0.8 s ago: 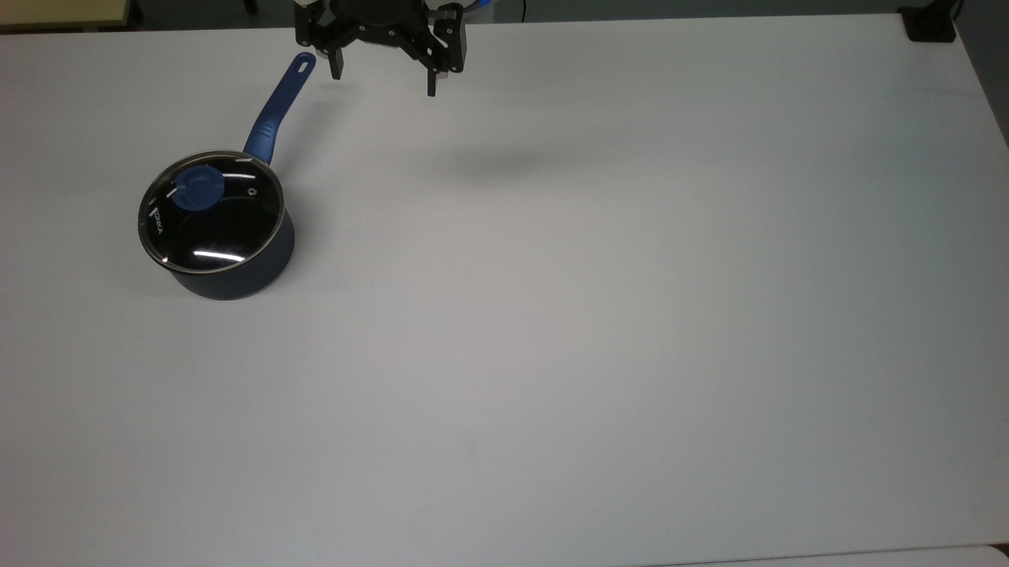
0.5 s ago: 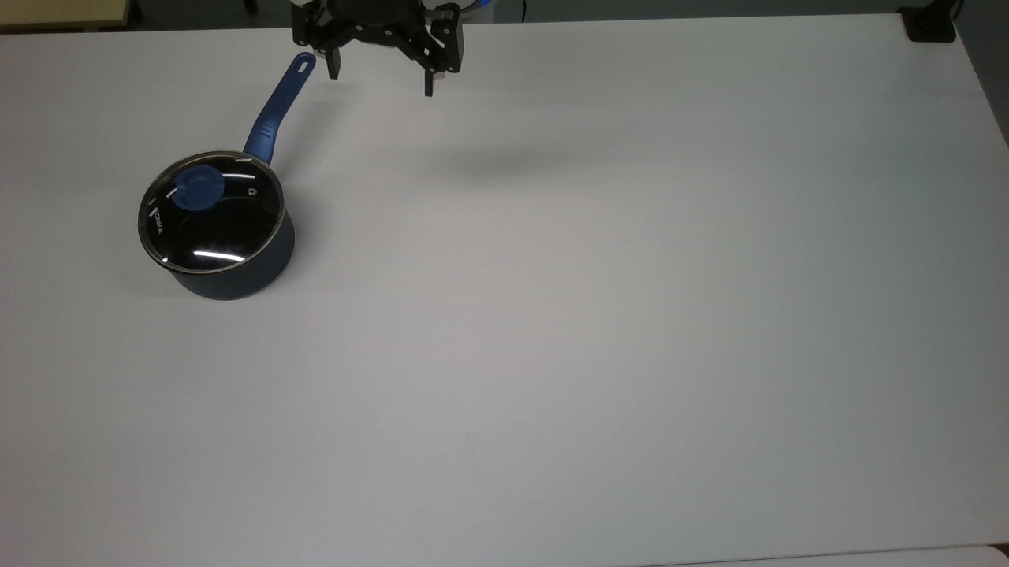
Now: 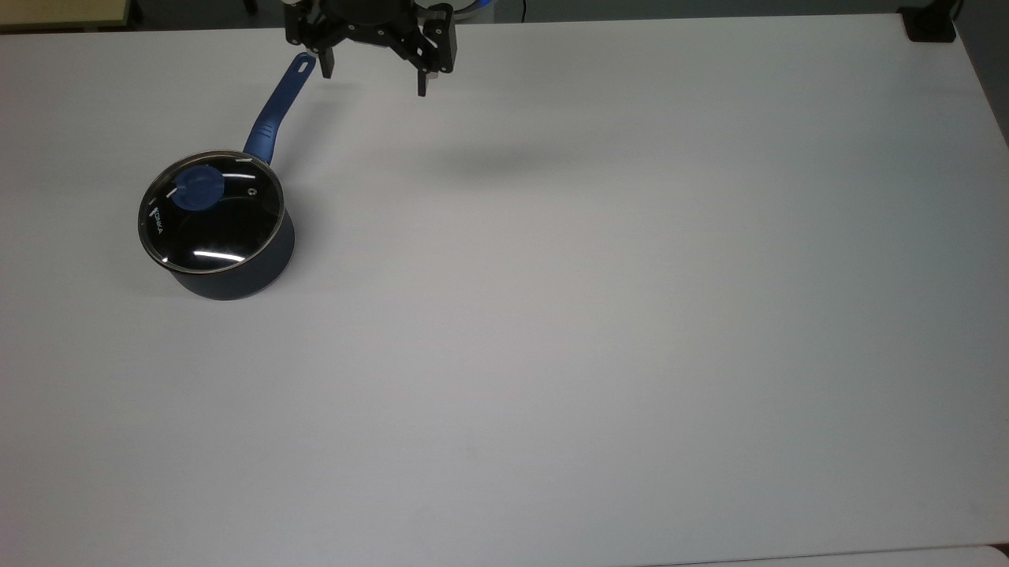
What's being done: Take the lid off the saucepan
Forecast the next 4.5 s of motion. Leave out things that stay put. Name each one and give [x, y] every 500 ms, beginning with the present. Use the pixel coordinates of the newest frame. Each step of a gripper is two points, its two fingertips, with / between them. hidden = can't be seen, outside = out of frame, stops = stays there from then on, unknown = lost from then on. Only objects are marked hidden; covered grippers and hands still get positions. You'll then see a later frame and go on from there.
glass lid with blue knob: [211, 211] [211, 211] [211, 211] [211, 211] [211, 211] [213, 213] [256, 190] [405, 192] [470, 199] [479, 210]
gripper: [331, 73]/[417, 90] [212, 74]/[301, 83] [141, 118]/[226, 120] [150, 170]/[227, 170] [167, 191]/[233, 190] [180, 195]/[228, 194] [216, 171]/[267, 167] [374, 176]/[421, 169] [451, 185]/[493, 177] [461, 199]/[502, 192]

